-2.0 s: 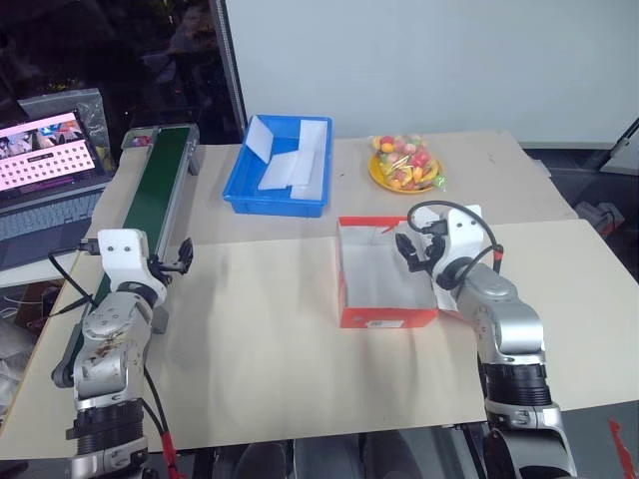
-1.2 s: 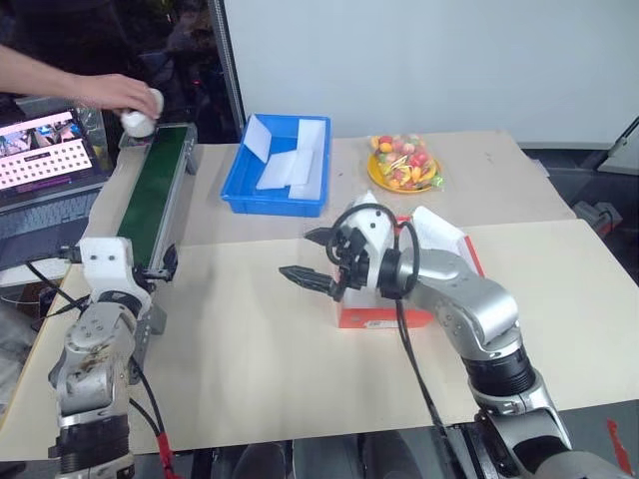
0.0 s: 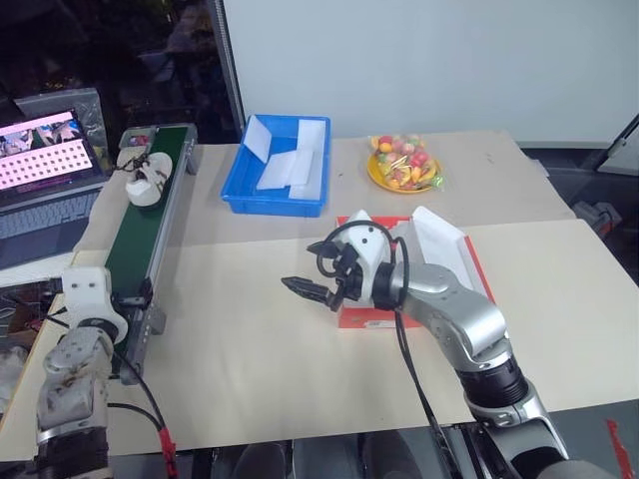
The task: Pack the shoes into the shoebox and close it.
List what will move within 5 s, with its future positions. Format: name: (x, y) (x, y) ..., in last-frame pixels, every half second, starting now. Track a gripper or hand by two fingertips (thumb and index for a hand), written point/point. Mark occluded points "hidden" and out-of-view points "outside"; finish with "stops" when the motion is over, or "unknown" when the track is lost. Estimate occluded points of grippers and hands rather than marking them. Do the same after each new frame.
white shoe with brown laces: (149, 180) (139, 211) (130, 249) (184, 243) (251, 227) (318, 212) (318, 205) (319, 197) (391, 181) (398, 253) (407, 271)
left gripper: (84, 275)/(148, 278) (80, 275)/(142, 277) (90, 270)/(146, 272) (153, 254)/(197, 262) (222, 233)/(259, 248) (291, 213)/(321, 234) (289, 209)/(320, 229) (277, 211)/(321, 234) (295, 237)/(327, 272) (332, 260)/(350, 305) (333, 264)/(350, 312)
right gripper: (281, 278)/(307, 249) (282, 277)/(308, 247) (283, 276)/(309, 246) (295, 249)/(312, 236) (307, 218)/(314, 225) (319, 188)/(316, 214) (317, 188)/(316, 206) (319, 178)/(319, 194) (393, 159)/(394, 175) (391, 229)/(393, 235) (398, 253)/(401, 258)

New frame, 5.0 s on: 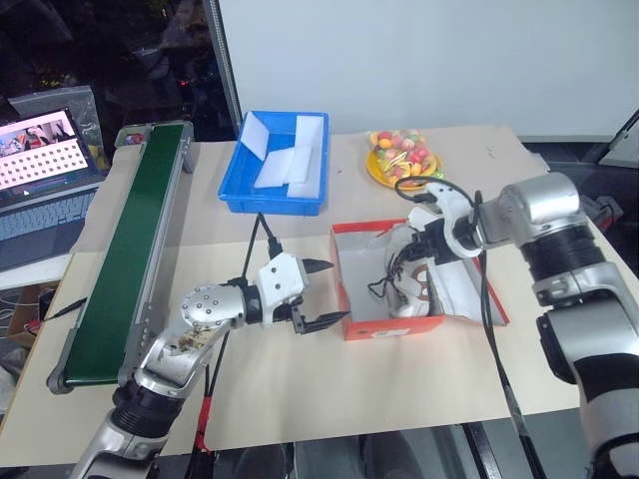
white shoe with brown laces: hidden hidden hidden (35, 92) (159, 131) (150, 155) (139, 183) (132, 207) (125, 229) (119, 251) (121, 251)
left gripper: (333, 264)/(350, 312) (333, 264)/(350, 312) (246, 252)/(280, 281) (138, 238)/(192, 242) (100, 239)/(161, 239) (98, 241)/(160, 239) (97, 237)/(160, 239) (93, 245)/(147, 246) (94, 250)/(136, 250) (94, 255)/(126, 253) (96, 255)/(127, 253)
right gripper: (398, 253)/(401, 258) (375, 265)/(384, 254) (345, 247)/(361, 236) (315, 250)/(340, 237) (305, 256)/(332, 244) (310, 253)/(337, 242) (312, 254)/(338, 242) (313, 254)/(340, 242) (315, 253)/(341, 241) (316, 252)/(342, 241) (321, 249)/(346, 237)
human hand: outside outside outside (38, 84)/(60, 97) (150, 115)/(175, 121) outside outside outside outside outside outside

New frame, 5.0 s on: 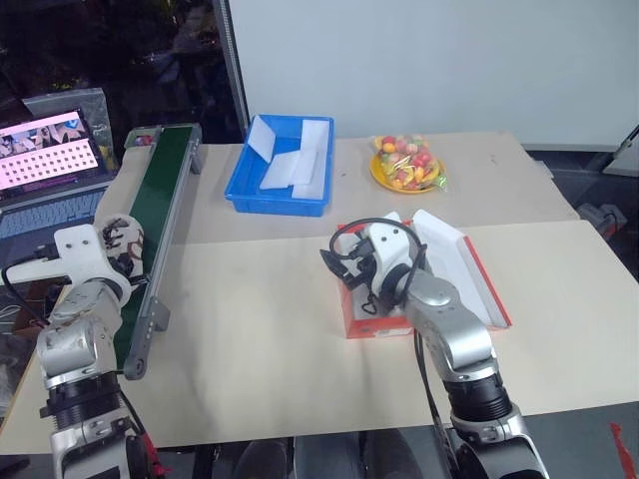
white shoe with brown laces: (121, 251) (168, 236) (278, 203) (316, 211) (326, 204) (329, 198) (329, 195) (330, 193) (333, 191) (340, 186) (359, 255)
left gripper: (96, 255)/(127, 253) (144, 240)/(170, 241) (258, 203)/(276, 209) (296, 214)/(310, 220) (310, 210)/(326, 214) (310, 205)/(326, 209) (310, 203)/(327, 206) (312, 203)/(331, 207) (316, 203)/(337, 210) (326, 198)/(346, 208) (296, 252)/(306, 274)
right gripper: (321, 249)/(346, 237) (321, 237)/(341, 231) (319, 207)/(323, 216) (334, 201)/(344, 223) (336, 189)/(348, 215) (337, 180)/(344, 201) (337, 180)/(345, 197) (340, 179)/(348, 193) (345, 175)/(351, 188) (352, 170)/(358, 182) (360, 230)/(364, 227)

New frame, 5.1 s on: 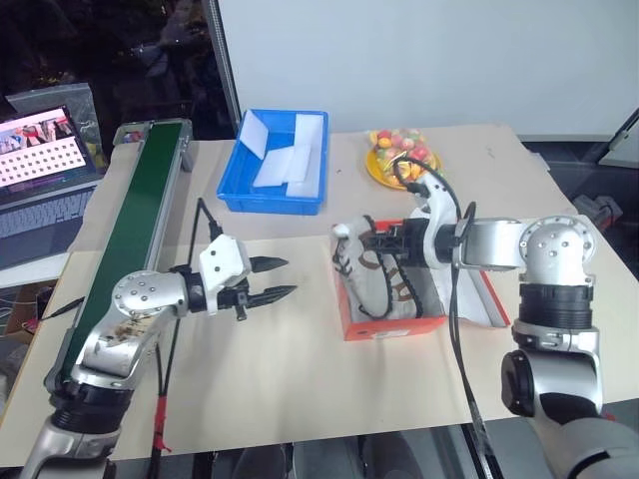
white shoe with brown laces: (402, 277) (407, 280) (400, 281) (395, 282) (396, 281) (400, 282) (398, 281) (392, 273) (392, 262) hidden hidden
white shoe with brown laces: (362, 269) (366, 280) (361, 284) (358, 286) (362, 286) (366, 287) (364, 286) (359, 278) (356, 272) (333, 278) (324, 280)
red shoebox with hinged lid: (410, 276) (410, 278) (403, 278) (399, 278) (404, 278) (408, 278) (407, 277) (404, 262) (407, 232) (362, 255) (343, 270)
left gripper: (290, 262)/(298, 287) (303, 264)/(311, 291) (306, 260)/(315, 287) (309, 257)/(318, 284) (311, 255)/(320, 282) (316, 256)/(325, 283) (321, 256)/(330, 283) (321, 255)/(330, 283) (319, 255)/(329, 283) (319, 253)/(328, 283) (286, 234)/(296, 261)
right gripper: (361, 242)/(365, 237) (366, 258)/(370, 250) (353, 265)/(357, 257) (346, 264)/(351, 256) (380, 245)/(386, 240) (455, 298)/(462, 293) (472, 353)/(479, 343) (448, 284)/(456, 277) (445, 253)/(453, 248) (386, 248)/(391, 243) (346, 251)/(350, 246)

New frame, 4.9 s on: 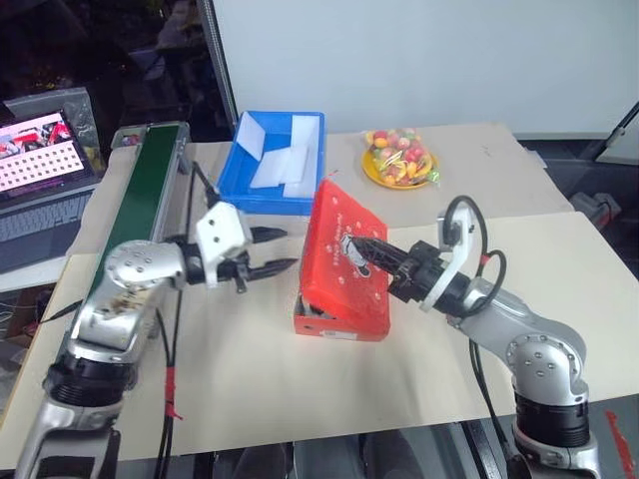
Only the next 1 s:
red shoebox with hinged lid: (343, 267) (340, 280) (340, 282)
right gripper: (351, 242)/(354, 237) (326, 285)/(332, 280) (326, 292)/(332, 287)

